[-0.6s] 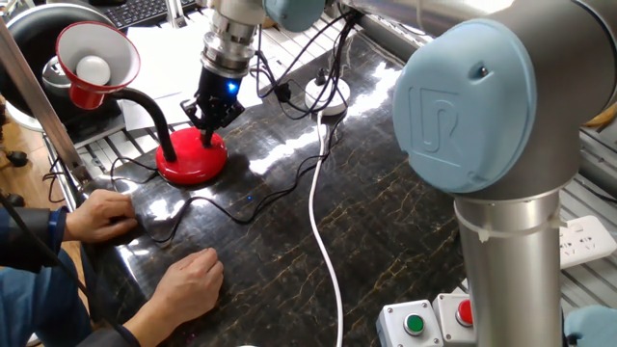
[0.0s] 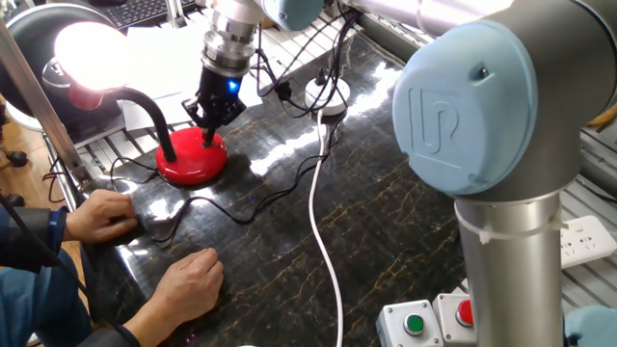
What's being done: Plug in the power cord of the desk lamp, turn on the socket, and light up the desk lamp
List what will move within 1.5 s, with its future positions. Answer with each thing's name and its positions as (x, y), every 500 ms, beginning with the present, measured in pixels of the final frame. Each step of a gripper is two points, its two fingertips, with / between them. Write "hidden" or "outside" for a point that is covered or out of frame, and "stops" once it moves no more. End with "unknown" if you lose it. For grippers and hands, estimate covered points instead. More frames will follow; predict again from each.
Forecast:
gripper: (208, 140)/(208, 140) (230, 111)/(231, 111) (261, 75)/(261, 75) (281, 63)/(281, 63)

